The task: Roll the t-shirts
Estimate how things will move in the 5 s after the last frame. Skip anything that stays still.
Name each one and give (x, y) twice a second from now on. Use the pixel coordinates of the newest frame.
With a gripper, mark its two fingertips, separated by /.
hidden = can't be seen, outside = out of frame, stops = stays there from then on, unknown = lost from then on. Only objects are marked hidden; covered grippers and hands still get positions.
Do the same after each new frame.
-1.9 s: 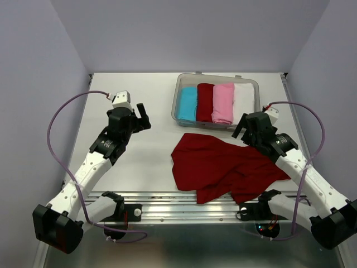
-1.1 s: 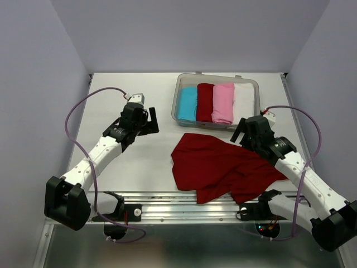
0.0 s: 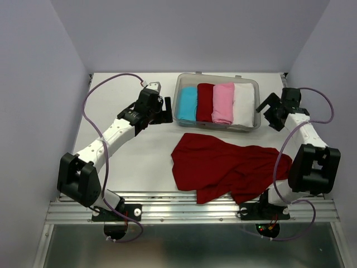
large dark red t-shirt: (225, 167) (225, 167) (225, 167) (225, 167) (222, 165) (210, 159) (198, 153) (202, 140) (202, 137) stops
clear plastic bin: (216, 102) (215, 101) (183, 92) (164, 87) stops
rolled turquoise t-shirt: (187, 103) (186, 103) (157, 93) (139, 87) stops
rolled dark red t-shirt: (205, 102) (204, 102) (173, 92) (155, 87) stops
rolled pink t-shirt: (223, 103) (222, 102) (190, 93) (171, 87) stops
rolled white t-shirt: (244, 104) (243, 104) (210, 95) (190, 89) stops
robot's left gripper: (154, 118)/(171, 117) (152, 119)/(170, 118) (148, 121)/(166, 120) (156, 140)/(171, 140) (172, 154)/(185, 154) (170, 134)/(170, 134) (162, 123)/(162, 123) (162, 122)/(162, 122) (151, 121)/(165, 117) (183, 162)/(196, 163) (193, 168)/(195, 168)
robot's right gripper: (256, 111)/(268, 123) (243, 103)/(252, 112) (200, 94)/(210, 99) (212, 98)/(226, 104) (229, 121)/(244, 128) (232, 137)/(247, 146) (230, 151)/(243, 162) (236, 118)/(249, 128) (237, 135)/(251, 145) (231, 153)/(242, 163) (227, 158)/(227, 158)

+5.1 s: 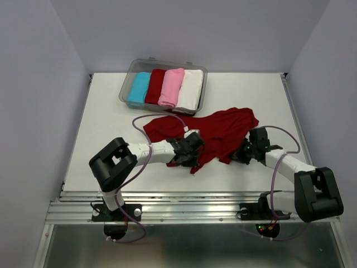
large dark red t-shirt: (202, 136) (199, 117) (197, 105) (199, 117) (201, 130) (199, 140) (198, 143) stops
clear plastic bin: (164, 87) (164, 87) (164, 87) (164, 87) (164, 87) (164, 87) (164, 87) (164, 87) (164, 87) (160, 91) (155, 98)
rolled turquoise t-shirt: (139, 87) (139, 87) (139, 87) (139, 87) (139, 87) (139, 87) (139, 87) (139, 87) (138, 89) (134, 100) (128, 114)
rolled dark red t-shirt: (155, 87) (155, 87) (155, 87) (155, 87) (155, 87) (155, 87) (155, 87) (155, 87) (155, 87) (150, 94) (143, 104)
rolled pink t-shirt: (171, 87) (171, 87) (171, 87) (171, 87) (171, 87) (171, 87) (171, 87) (171, 87) (171, 87) (166, 89) (158, 93)
rolled white t-shirt: (190, 89) (190, 89) (190, 89) (190, 89) (190, 89) (190, 89) (190, 89) (190, 89) (190, 88) (184, 85) (174, 85)
robot's left gripper: (194, 165)/(194, 165) (168, 94)/(168, 94) (148, 83)/(148, 83) (165, 82)/(165, 82) (160, 109)/(160, 109) (148, 115)/(162, 114) (140, 89)/(154, 86) (115, 89)/(128, 84) (120, 95)/(124, 94) (120, 115)/(123, 113) (123, 103)/(133, 99)
robot's right gripper: (228, 157)/(228, 157) (250, 81)/(250, 81) (278, 71)/(278, 71) (265, 67)/(265, 67) (273, 101)/(273, 101) (258, 128)/(271, 137) (247, 122)/(263, 132) (239, 123)/(255, 132) (238, 122)/(254, 131) (232, 122)/(247, 130) (227, 120)/(241, 128)

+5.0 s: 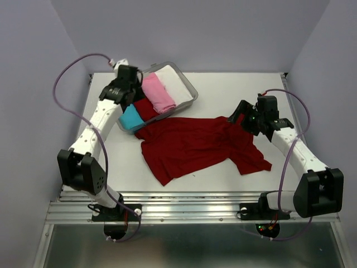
large dark red t-shirt: (199, 145) (199, 145) (199, 145) (199, 145) (199, 145) (199, 145) (199, 145) (199, 145) (201, 142) (200, 134) (200, 130)
clear plastic bin: (155, 98) (152, 97) (149, 97) (141, 97) (129, 97) (117, 98) stops
rolled turquoise t-shirt: (128, 114) (127, 114) (126, 113) (122, 114) (114, 117) (107, 120) stops
rolled dark red t-shirt: (143, 104) (142, 103) (141, 102) (134, 102) (124, 104) (113, 105) stops
rolled pink t-shirt: (158, 93) (157, 93) (156, 93) (149, 92) (136, 92) (124, 91) stops
rolled white t-shirt: (174, 85) (173, 85) (172, 85) (163, 83) (148, 80) (134, 78) (131, 77) stops
robot's left gripper: (128, 98)/(139, 95) (194, 106)/(203, 108) (205, 104)/(212, 106) (197, 94)/(205, 96) (183, 91)/(191, 92) (156, 94)/(163, 95) (165, 93)/(173, 94) (158, 138)/(165, 138) (168, 126)/(174, 126) (165, 103)/(171, 103) (145, 127)/(152, 125)
robot's right gripper: (227, 120)/(241, 128) (231, 121)/(246, 129) (232, 124)/(247, 132) (231, 124)/(246, 133) (230, 126)/(245, 134) (230, 126)/(245, 134) (232, 126)/(247, 134) (225, 128)/(240, 135) (229, 124)/(243, 132) (228, 116)/(242, 125) (231, 122)/(245, 131)

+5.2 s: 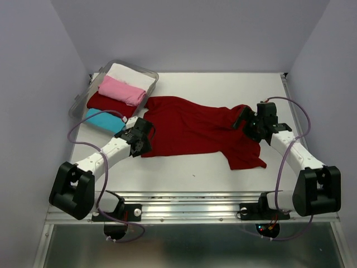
large dark red t-shirt: (200, 130) (200, 130) (200, 130) (200, 130) (200, 130) (200, 130) (200, 130) (202, 129) (204, 123) (206, 112) (220, 108)
robot's left gripper: (140, 152)/(147, 149) (139, 151)/(144, 148) (141, 148)/(141, 148) (140, 148)/(143, 146) (137, 152)/(140, 150) (140, 150)/(140, 150) (140, 143)/(140, 143) (139, 131)/(139, 131) (137, 130)/(137, 130) (139, 92)/(139, 92) (129, 94)/(129, 94)
robot's right gripper: (231, 126)/(245, 135) (231, 130)/(246, 139) (231, 130)/(246, 139) (232, 134)/(246, 143) (232, 134)/(246, 143) (232, 134)/(246, 143) (238, 148)/(252, 159) (242, 152)/(255, 166) (246, 159)/(249, 164) (256, 88)/(256, 88) (269, 115)/(269, 115)

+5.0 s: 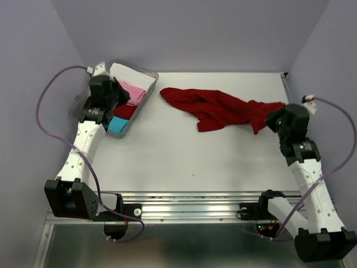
large dark red t-shirt: (220, 108) (228, 119) (230, 123) (230, 123) (230, 123) (225, 123) (217, 124) (213, 126) stops
robot's left gripper: (129, 94)/(129, 94) (165, 126)/(172, 124) (180, 107)/(188, 104) (186, 110)/(191, 109) (190, 109)/(190, 109) (183, 94)/(183, 94) (158, 151)/(163, 150) (158, 140)/(163, 138) (163, 149)/(164, 149) (162, 138)/(162, 138) (161, 137)/(161, 137)
robot's right gripper: (269, 115)/(269, 115) (257, 151)/(260, 155) (256, 148)/(262, 154) (256, 146)/(262, 152) (256, 146)/(262, 152) (254, 144)/(262, 152) (247, 146)/(256, 153) (246, 145)/(256, 153) (246, 145)/(256, 153) (245, 144)/(257, 154) (242, 148)/(254, 157)

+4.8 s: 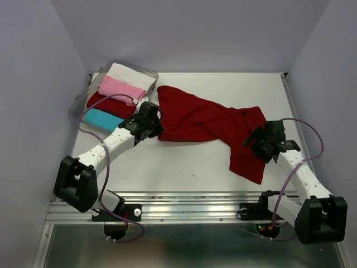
large dark red t-shirt: (213, 125) (213, 124) (213, 123) (213, 124) (213, 125) (210, 126) (209, 126) (208, 125) (208, 126) (207, 125) (208, 113)
robot's left gripper: (162, 130)/(162, 130) (162, 136)/(162, 136) (156, 146)/(166, 142) (159, 153)/(167, 148) (157, 143)/(157, 143) (146, 134)/(146, 134) (145, 134)/(145, 134) (143, 134)/(143, 134) (142, 135)/(142, 135) (143, 132)/(143, 132) (137, 93)/(137, 93)
robot's right gripper: (244, 145)/(257, 155) (240, 145)/(252, 153) (239, 133)/(251, 141) (242, 135)/(256, 145) (248, 142)/(263, 154) (244, 156)/(256, 170) (247, 159)/(248, 160) (247, 148)/(255, 160) (248, 160)/(255, 170) (251, 156)/(251, 156) (276, 100)/(276, 100)

